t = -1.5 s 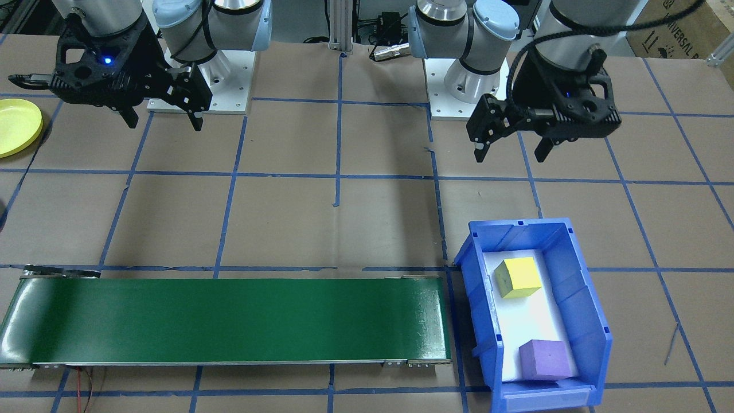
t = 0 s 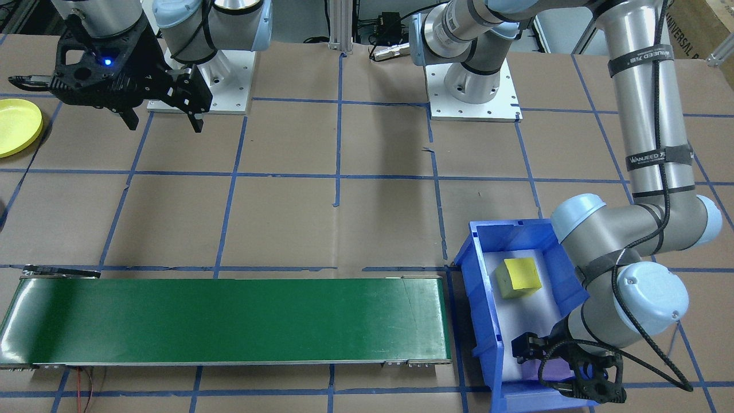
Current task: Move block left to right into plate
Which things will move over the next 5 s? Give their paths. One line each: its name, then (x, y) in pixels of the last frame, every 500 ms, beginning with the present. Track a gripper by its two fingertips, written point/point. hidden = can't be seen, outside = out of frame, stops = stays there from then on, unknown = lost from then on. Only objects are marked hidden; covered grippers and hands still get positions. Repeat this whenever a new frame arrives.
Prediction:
purple block: (544, 360) (557, 359) (567, 358) hidden hidden hidden (356, 317) (345, 317) (327, 317) (309, 317) (290, 317)
yellow block: (517, 278) (517, 278) (517, 278) (517, 278) (517, 278) (517, 278) (517, 278) (517, 278) (519, 278) (526, 280) (533, 282)
left gripper: (133, 130)/(198, 132) (134, 130)/(199, 133) (134, 131)/(200, 133) (134, 131)/(200, 134) (134, 132)/(200, 134) (134, 132)/(200, 134) (134, 132)/(200, 134) (134, 135)/(198, 137) (128, 148)/(185, 151) (104, 196)/(122, 202) (79, 243)/(60, 253)
right gripper: (522, 359)/(577, 372) (533, 358)/(587, 369) (518, 353)/(570, 362) (445, 337)/(497, 345) (382, 320)/(434, 328) (421, 298)/(478, 305) (460, 276)/(521, 283) (489, 266)/(546, 274) (508, 265)/(556, 278) (512, 273)/(559, 283) (517, 280)/(562, 289)

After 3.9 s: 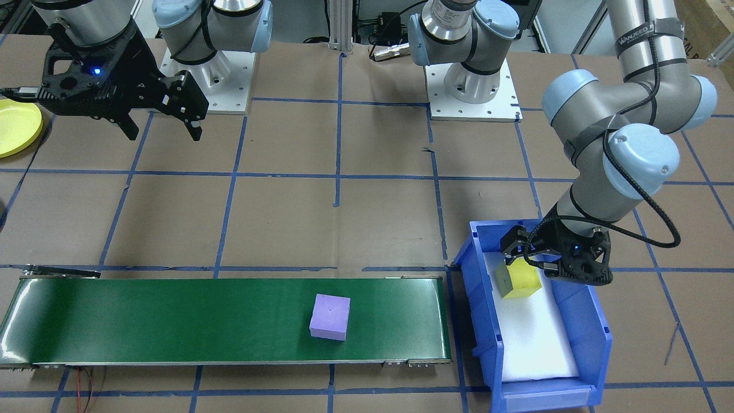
purple block: (330, 317) (312, 317) (294, 317) (275, 318) (256, 318) (237, 318) (218, 318) (199, 318) (180, 318) (162, 318) (142, 318)
yellow block: (517, 278) (524, 279) (531, 281) (539, 283) (493, 291) (445, 298) (401, 305) (388, 307) (374, 309) (356, 309) (338, 309)
left gripper: (133, 139)/(196, 141) (108, 187)/(134, 192) (84, 235)/(71, 244) (59, 282)/(9, 295) (65, 289)/(13, 301) (72, 293)/(22, 303) (80, 297)/(31, 306) (85, 305)/(40, 313) (90, 312)/(47, 319) stops
right gripper: (507, 264)/(555, 276) (511, 271)/(558, 282) (516, 279)/(561, 288) (520, 286)/(564, 293) (474, 295)/(518, 302) (425, 304)/(469, 312) (383, 305)/(429, 313) (389, 253)/(446, 262) (403, 204)/(468, 213) (447, 168)/(510, 172) (471, 149)/(534, 150)

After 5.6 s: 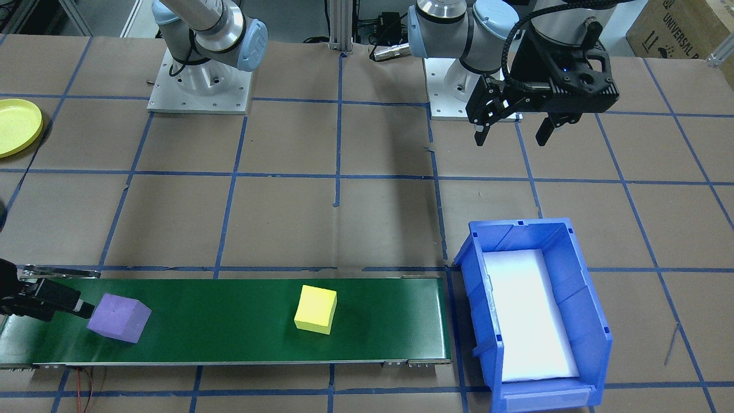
purple block: (119, 318) (101, 318) (84, 319) (68, 320) (54, 322) hidden hidden hidden hidden hidden hidden
yellow block: (315, 310) (297, 310) (278, 310) (260, 310) (242, 310) (224, 310) (204, 310) (185, 310) (167, 310) (148, 311) (129, 311)
left gripper: (93, 312)/(50, 318) (95, 312)/(50, 316) (97, 311)/(49, 315) (90, 313)/(40, 316) (72, 318)/(24, 320) outside outside outside outside outside outside

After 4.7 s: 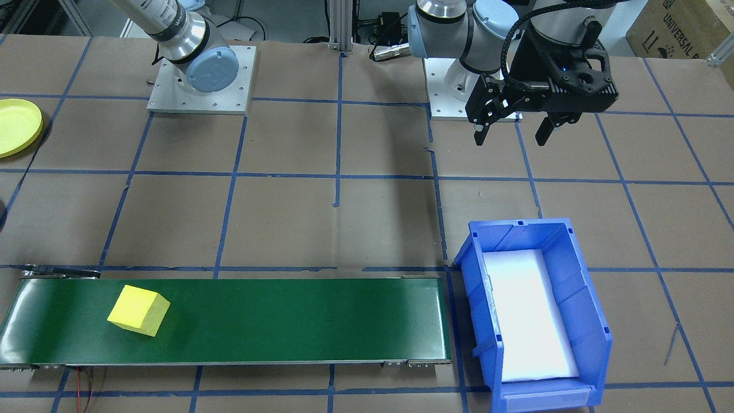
yellow block: (139, 311) (120, 311) (102, 311) (86, 309) (70, 308) (49, 294) (16, 242) (9, 202) (6, 164) (3, 126) (5, 122)
left gripper: outside outside (56, 279)/(12, 283) (66, 289)/(21, 290) (76, 300)/(30, 298) (74, 294)/(30, 289) (37, 240)/(4, 237) (24, 202)/(0, 199) (15, 165)/(0, 164) (5, 129)/(0, 129) outside

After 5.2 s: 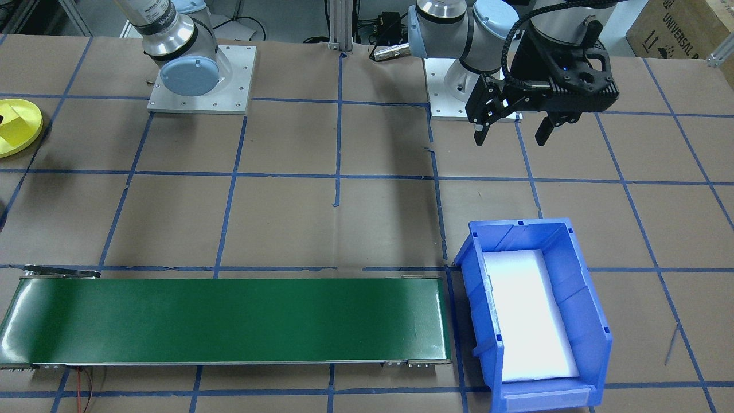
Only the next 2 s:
left gripper: outside outside (52, 176)/(34, 174) (111, 154)/(138, 154) (165, 135)/(232, 135)

